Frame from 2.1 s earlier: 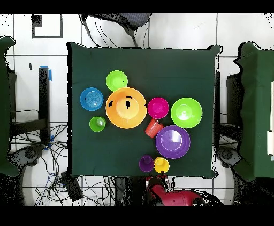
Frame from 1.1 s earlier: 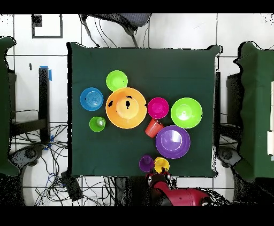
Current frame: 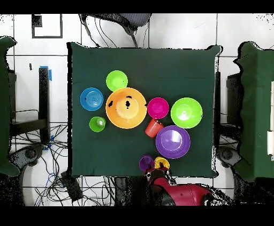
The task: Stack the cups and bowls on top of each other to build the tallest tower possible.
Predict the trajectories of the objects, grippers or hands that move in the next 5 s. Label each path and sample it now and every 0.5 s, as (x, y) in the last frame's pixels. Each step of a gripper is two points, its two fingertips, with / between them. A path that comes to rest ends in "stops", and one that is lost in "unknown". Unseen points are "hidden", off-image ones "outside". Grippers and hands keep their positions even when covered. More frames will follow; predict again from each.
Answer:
gripper: (151, 164)/(159, 163) (150, 163)/(158, 162) (149, 162)/(157, 161) (147, 164)/(155, 163) (146, 170)/(154, 168) (147, 174)/(155, 172) (148, 176)/(156, 174) (150, 175)/(157, 172) (152, 170)/(160, 168) (151, 165)/(159, 163) (150, 162)/(158, 160)

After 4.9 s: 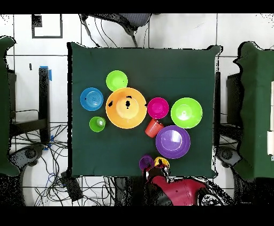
purple cup: (146, 163) (146, 163) (146, 163) (146, 163) (146, 163) (146, 163) (146, 164) (145, 165) (146, 168) (147, 168) (150, 166)
gripper: (150, 162)/(158, 160) (150, 161)/(158, 159) (150, 162)/(158, 160) (150, 164)/(158, 162) (150, 164)/(158, 162) (148, 167)/(156, 165) (146, 169)/(154, 167) (148, 171)/(155, 168) (154, 171)/(154, 171) (156, 171)/(156, 171) (158, 169)/(158, 169)

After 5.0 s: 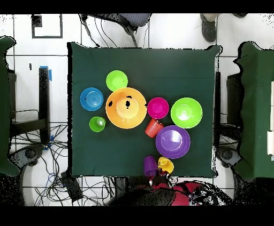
purple cup: (150, 166) (156, 166) (158, 165) (159, 155) (157, 139) (148, 129) (127, 116) (118, 105) (123, 105) stops
yellow cup: (166, 165) (173, 166) (177, 167) (178, 159) (178, 145) (169, 133) (149, 116) (139, 105) (142, 106) (142, 109) (141, 109)
gripper: (158, 169)/(158, 169) (165, 170)/(165, 170) (168, 170)/(168, 170) (169, 158)/(169, 158) (168, 145)/(168, 145) (160, 135)/(160, 135) (134, 119)/(134, 119) (128, 107)/(128, 107) (134, 110)/(134, 110) (133, 112)/(133, 112) (132, 112)/(132, 112)

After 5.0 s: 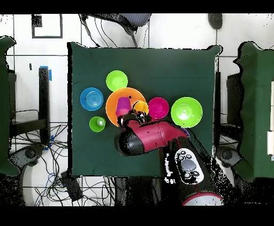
purple cup: (123, 107) (127, 109) (127, 110) (125, 110) (125, 110) (125, 111) (125, 111) (126, 113) (127, 116) stops
yellow cup: (140, 109) (144, 110) (143, 110) (141, 110) (140, 111) (140, 111) (140, 111) (141, 113) (141, 116) (142, 117) (142, 119)
large orange bowl: (126, 108) (129, 108) (130, 108) (131, 108) (131, 108) (131, 108) (131, 108) (131, 110) (132, 111) (132, 112) (133, 113)
gripper: (132, 112)/(132, 112) (136, 113)/(136, 113) (135, 114)/(135, 114) (133, 114)/(133, 114) (132, 114)/(132, 114) (132, 116)/(132, 116) (133, 116)/(133, 116) (133, 119)/(133, 119) (134, 121)/(134, 121) (135, 122)/(135, 122) (134, 124)/(134, 124)

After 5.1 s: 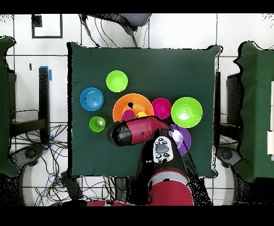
purple cup: (128, 119) (128, 119) (128, 120) (128, 126) (128, 134) (128, 136) (127, 138) (126, 140) (125, 143) stops
yellow cup: (142, 119) (142, 120) (142, 122) (143, 129) (143, 137) (143, 139) (143, 140) (143, 142) (141, 145) stops
large orange bowl: (133, 114) (134, 115) (134, 116) (135, 123) (136, 131) (136, 132) (136, 132) (135, 134) (134, 137) stops
gripper: (134, 124)/(134, 124) (134, 125)/(134, 125) (134, 126)/(134, 126) (135, 132)/(135, 132) (136, 141)/(136, 141) (136, 141)/(136, 141) (136, 141)/(136, 141) (133, 144)/(133, 144) (132, 146)/(132, 146) stops

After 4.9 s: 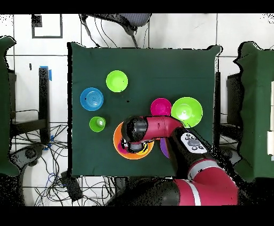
gripper: (132, 148)/(132, 148) (133, 148)/(133, 148) (129, 149)/(137, 148) (129, 149)/(137, 148) (131, 147)/(139, 147) (141, 146)/(150, 146) (151, 146)/(160, 146) (146, 136)/(156, 136) (135, 136)/(144, 135) (129, 132)/(138, 131) (124, 127)/(133, 126)

